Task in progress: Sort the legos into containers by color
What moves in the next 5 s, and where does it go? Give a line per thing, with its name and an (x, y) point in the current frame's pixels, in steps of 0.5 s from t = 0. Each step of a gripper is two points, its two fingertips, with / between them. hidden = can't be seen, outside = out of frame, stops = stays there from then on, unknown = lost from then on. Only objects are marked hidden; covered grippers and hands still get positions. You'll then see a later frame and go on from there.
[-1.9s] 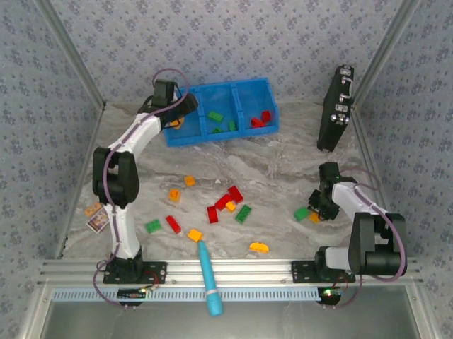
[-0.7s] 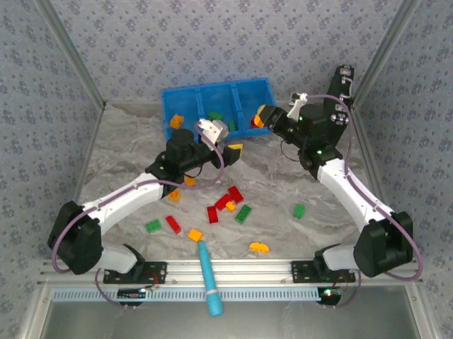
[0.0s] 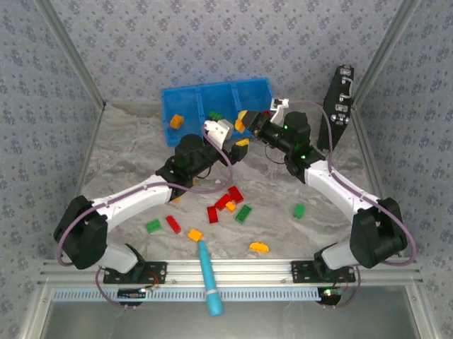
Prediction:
orange rectangular lego brick: (239, 125) (235, 132) (234, 132) (233, 132) (219, 115) (202, 117) (185, 126) (180, 130) stops
robot's left gripper: (231, 128)/(247, 140) (228, 127)/(243, 137) (231, 128)/(240, 134) (230, 130)/(236, 133) (214, 119)/(220, 122) (183, 112)/(189, 113) (171, 114)/(177, 114) (174, 119)/(186, 119) (164, 104)/(180, 105) (162, 140)/(179, 143) (171, 167)/(188, 170)
robot's right gripper: (241, 115)/(244, 117) (235, 122)/(238, 125) (234, 123)/(236, 126) (233, 125)/(236, 128) (237, 126)/(244, 133) (281, 165)/(294, 174) (294, 197)/(311, 206) (295, 205)/(311, 214) (293, 209)/(302, 213) (285, 149)/(292, 151) (227, 103)/(233, 101)

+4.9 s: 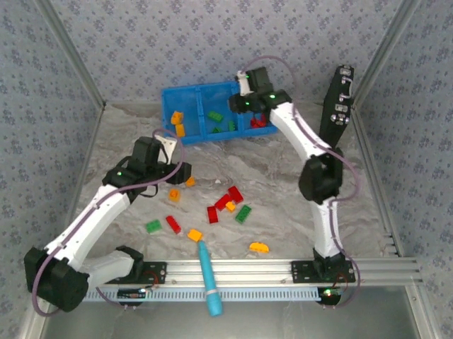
green square lego brick: (153, 226) (153, 226) hidden hidden (153, 227) hidden hidden hidden hidden (229, 116) (229, 115)
robot's left gripper: (173, 165)/(189, 168) (152, 197)/(170, 191) (144, 227)/(160, 216) (142, 238)/(157, 225) (146, 232)/(161, 219) (148, 229)/(153, 225) (161, 184)/(166, 181) (199, 125)/(205, 123) (225, 111)/(230, 110) (221, 106)/(232, 105) (203, 90)/(215, 89)
robot's right gripper: (233, 104)/(240, 102) (222, 114)/(230, 111) (217, 121)/(227, 116) (222, 116)/(234, 110) (233, 130)/(246, 124) (240, 135)/(253, 130) (249, 181)/(263, 181) (245, 195)/(260, 200) (240, 200)/(258, 204) (239, 208)/(259, 210) (241, 213)/(261, 213)

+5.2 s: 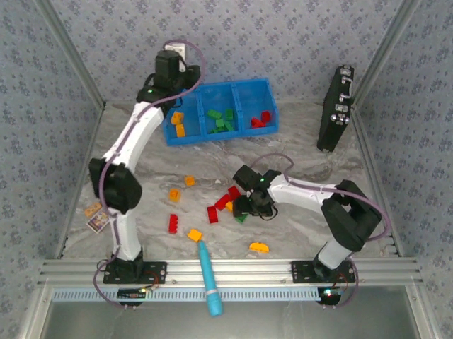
long green lego brick: (243, 213) (247, 211) (251, 210) (262, 203) hidden hidden hidden hidden (222, 114) stops
robot's left gripper: (181, 71)/(195, 71) (163, 75)/(180, 75) (132, 80)/(153, 79) (116, 132)/(136, 129) (114, 155)/(137, 152) (121, 172)/(142, 169) (126, 176)/(146, 171) (134, 185)/(152, 178) (140, 190)/(157, 183) (156, 192)/(173, 187) (167, 192)/(182, 190)
robot's right gripper: (239, 214)/(259, 214) (245, 215)/(256, 215) (250, 215)/(256, 214) (261, 207)/(267, 206) (264, 155)/(270, 154) (234, 115)/(239, 113) (223, 117)/(228, 115) (220, 115)/(229, 112) (218, 119)/(229, 113) (234, 132)/(246, 123) (252, 157)/(265, 150)

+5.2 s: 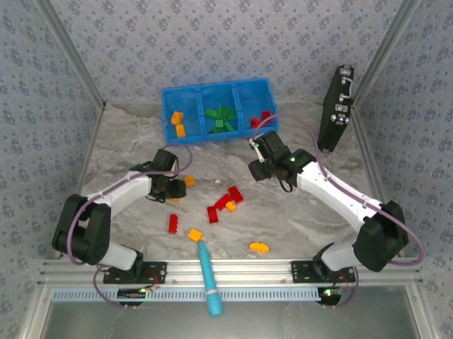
orange square lego brick: (174, 195) (180, 189) hidden hidden (178, 124) stops
robot's left gripper: (168, 194)/(181, 193) (176, 189)/(184, 189) (182, 138)/(190, 138) (178, 114)/(186, 115) (175, 118)/(184, 118) (173, 116)/(185, 116) (168, 109)/(181, 110) (165, 110)/(179, 111) (162, 108)/(177, 110) (161, 105)/(176, 107) (159, 117)/(175, 119)
robot's right gripper: (256, 168)/(270, 161) (264, 174)/(279, 167) (267, 190)/(281, 184) (262, 220)/(279, 214) (258, 245)/(275, 239) (261, 247)/(279, 238) (258, 248)/(275, 237) (253, 248)/(268, 236) (252, 249)/(266, 236) (252, 253)/(264, 241) (252, 252)/(259, 244)

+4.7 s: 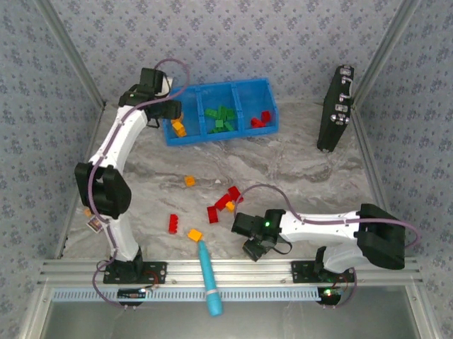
orange arched lego brick: hidden hidden hidden (214, 159) (207, 154) (203, 151) (204, 150) (203, 153) stops
robot's left gripper: (160, 109)/(176, 110) (156, 125)/(173, 129) (165, 166)/(178, 166) (182, 165)/(192, 162) (186, 161)/(196, 159) (188, 158)/(199, 157) (191, 156)/(202, 154) (187, 160)/(200, 160) (186, 161)/(197, 162) (186, 160)/(200, 162) (189, 156)/(203, 158)
robot's right gripper: (253, 252)/(263, 242) (252, 252)/(257, 246) (243, 204)/(248, 200) (218, 165)/(222, 161) (206, 158)/(210, 155) (202, 158)/(206, 154) (204, 157)/(209, 153) (204, 161)/(208, 158) (203, 162)/(208, 158) (203, 162)/(208, 158) (200, 165)/(205, 161)

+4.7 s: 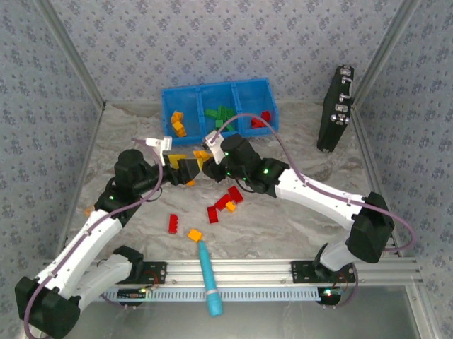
orange arched lego brick: (202, 155) (201, 155) (199, 154) (198, 153) (191, 134) (188, 121) stops
robot's left gripper: (187, 158)/(202, 160) (189, 154)/(203, 156) (195, 153)/(201, 154) (195, 149)/(200, 149) (180, 121)/(187, 119) (183, 109)/(189, 107) (177, 110)/(189, 105) (164, 93)/(179, 90) (155, 105)/(172, 104) (151, 122)/(169, 121) (154, 129)/(174, 133)
robot's right gripper: (202, 163)/(207, 159) (198, 168)/(203, 164) (196, 170)/(200, 166) (198, 166)/(206, 160) (223, 169)/(235, 162) (238, 196)/(250, 191) (233, 214)/(245, 206) (226, 216)/(236, 208) (225, 210)/(235, 201) (230, 191)/(243, 183) (232, 197)/(244, 188)

